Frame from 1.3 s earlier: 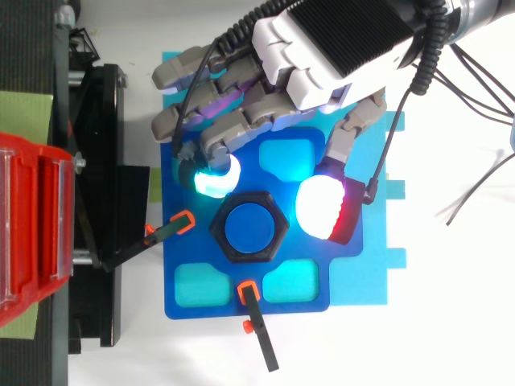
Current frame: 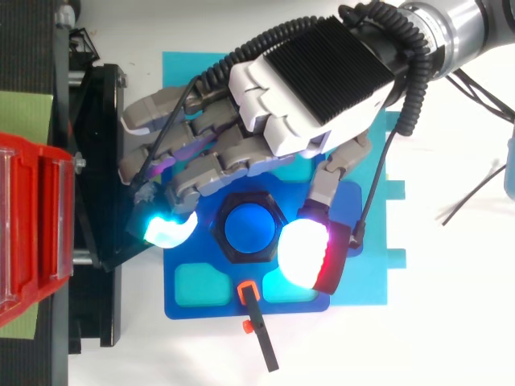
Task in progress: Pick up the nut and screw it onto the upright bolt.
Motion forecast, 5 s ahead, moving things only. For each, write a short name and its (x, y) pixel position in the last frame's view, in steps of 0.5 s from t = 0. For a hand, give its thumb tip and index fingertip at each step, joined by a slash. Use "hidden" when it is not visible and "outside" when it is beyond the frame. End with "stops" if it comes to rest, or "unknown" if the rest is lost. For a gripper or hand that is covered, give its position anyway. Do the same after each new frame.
robot hand with glowing fingertips: (298, 261)/(171, 235) (297, 258)/(179, 233) (297, 254)/(187, 231) (296, 251)/(195, 228) (297, 246)/(196, 222) (301, 233)/(203, 207) (303, 226)/(207, 200) (312, 223)/(210, 195) (344, 204)/(215, 173) (434, 169)/(262, 125) (513, 163)/(380, 96)

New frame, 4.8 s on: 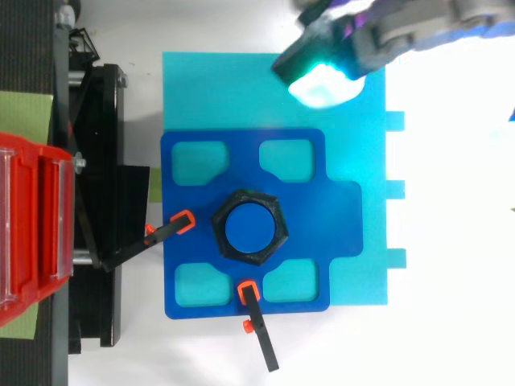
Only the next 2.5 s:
robot hand with glowing fingertips: (513, 153)/(327, 92) (513, 164)/(436, 92) (513, 129)/(451, 56) outside outside outside

